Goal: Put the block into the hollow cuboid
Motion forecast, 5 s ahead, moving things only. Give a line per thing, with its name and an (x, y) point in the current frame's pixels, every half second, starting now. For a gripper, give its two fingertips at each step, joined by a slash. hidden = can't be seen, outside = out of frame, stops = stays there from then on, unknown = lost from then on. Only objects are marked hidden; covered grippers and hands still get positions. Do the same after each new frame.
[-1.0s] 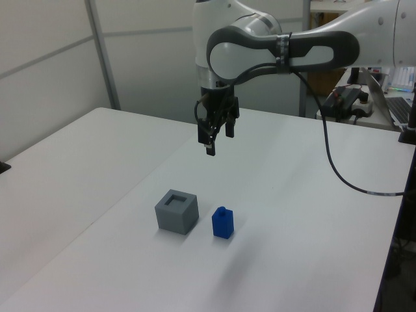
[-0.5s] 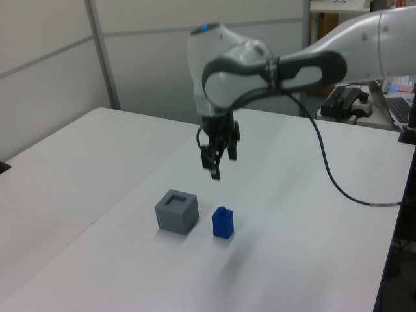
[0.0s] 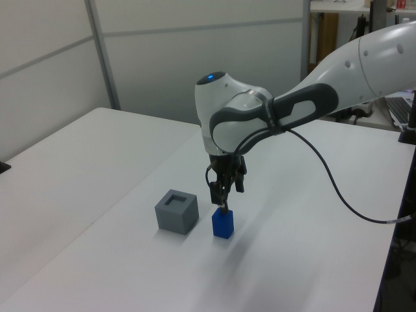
blue block: (223, 223) (223, 223) (222, 221) (205, 193) (185, 174) (178, 182) (178, 190) (173, 191) (172, 192) (175, 194) (175, 194)
gripper: (240, 193)/(225, 212) (235, 206)/(221, 226) (231, 211)/(222, 223) (219, 188)/(210, 198) (191, 159)/(181, 168) (187, 173)/(179, 182) (187, 178)/(179, 187) (182, 180)/(174, 189) (180, 180)/(172, 189) (185, 181)/(175, 193) (195, 171)/(179, 188)

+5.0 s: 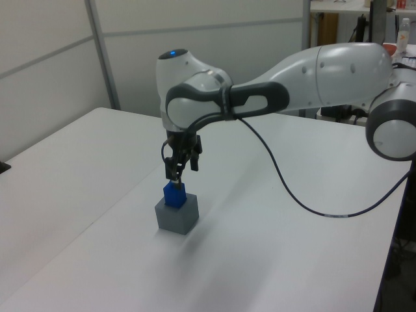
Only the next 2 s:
gripper: (195, 171)/(179, 188) (219, 147)/(202, 163) (235, 144)/(219, 161) (239, 142)/(223, 159) (240, 140)/(223, 157)

